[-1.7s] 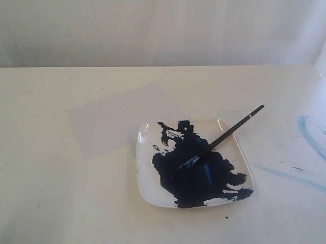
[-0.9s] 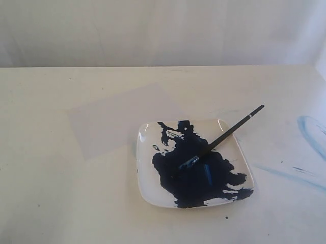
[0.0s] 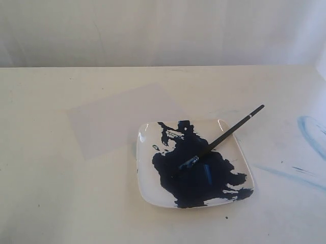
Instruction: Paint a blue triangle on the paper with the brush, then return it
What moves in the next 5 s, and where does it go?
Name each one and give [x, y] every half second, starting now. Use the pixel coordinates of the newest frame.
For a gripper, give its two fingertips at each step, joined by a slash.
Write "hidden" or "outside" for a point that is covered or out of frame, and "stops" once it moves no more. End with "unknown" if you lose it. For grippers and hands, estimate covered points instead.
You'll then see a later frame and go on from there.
robot's right gripper: outside outside [291, 85]/[291, 85] [242, 71]/[242, 71] [255, 107]/[255, 107] [244, 110]/[253, 127] [239, 114]/[248, 131] [233, 115]/[241, 131] [235, 115]/[240, 127] [231, 119]/[233, 125] [233, 121]/[235, 124]

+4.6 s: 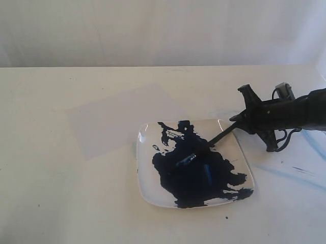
black paintbrush: [215, 140] [214, 138] [219, 124] [214, 102] [209, 80] [196, 70] [190, 72] [193, 77] [192, 81] [187, 77] [182, 74]
robot's right gripper: [232, 120]/[234, 124] [234, 120]/[235, 124] [240, 102]/[241, 106] [246, 66]/[248, 69] [217, 30]/[221, 31] [179, 38]/[183, 36] [176, 56]/[179, 54] [174, 50]/[177, 48] [171, 52]/[174, 50] [168, 37]/[172, 36] [160, 25]/[163, 24]

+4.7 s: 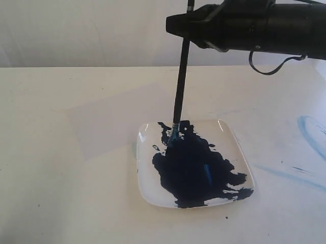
black paintbrush: [182, 71] [182, 75] [182, 79] [198, 74] [195, 64] [182, 66] [167, 77] [178, 91] [181, 83] [185, 75] [187, 67]
robot's right gripper: [165, 26]/[168, 26] [159, 26]/[162, 25] [162, 40]/[165, 39] [186, 38]/[190, 38] [192, 24]/[196, 24] [169, 29]/[173, 28] [148, 50]/[152, 48] [161, 64]/[165, 62] [163, 65]/[167, 63] [164, 55]/[168, 53] [169, 40]/[173, 39]

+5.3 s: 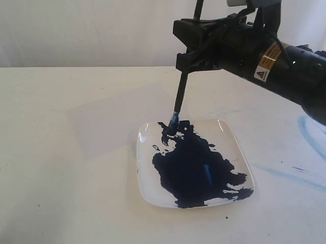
black paintbrush: [187, 62] [187, 62] [188, 62] [188, 63] [189, 64] [191, 66] [190, 65] [191, 66] [188, 63] [185, 55] [177, 37]
robot's left gripper: outside outside outside outside [64, 31]/[65, 31] [80, 32]/[81, 31] [75, 48]/[75, 48] [80, 76]/[80, 76] [98, 95]/[99, 95] [97, 100]/[98, 99] [97, 99]/[98, 99]
robot's right gripper: [174, 25]/[178, 24] [171, 28]/[176, 26] [173, 27]/[178, 26] [174, 26]/[178, 25] [175, 27]/[179, 26] [177, 31]/[182, 30] [176, 30]/[181, 28] [177, 31]/[181, 29] [175, 27]/[179, 25] [175, 26]/[179, 24] outside

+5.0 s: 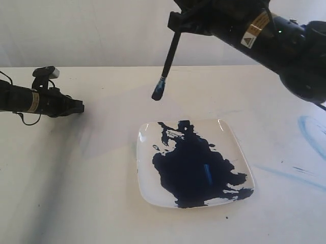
black paintbrush: [177, 37] [142, 34] [132, 38] [129, 49] [129, 55] stops
robot's right gripper: outside outside [126, 5]/[130, 5] [123, 15]/[127, 15] [123, 24]/[127, 24] [124, 29]/[128, 28] [124, 27]/[128, 26] [124, 25]/[128, 25] [124, 25]/[128, 24] [123, 18]/[127, 18] [124, 22]/[128, 21]

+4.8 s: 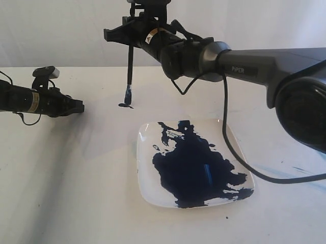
black paintbrush: [131, 54] [131, 57] [131, 57] [132, 58] [133, 59] [134, 58] [138, 58] [140, 59] [133, 57] [118, 54] [116, 57]
robot's right gripper: [124, 20]/[127, 20] [124, 24]/[128, 24] [124, 19]/[128, 19] [124, 26]/[128, 26] [125, 29]/[128, 28] [125, 28]/[129, 28] [129, 28]/[133, 28] [131, 29]/[134, 29] [130, 20]/[134, 19] [107, 18]/[111, 18] [107, 21]/[111, 20]

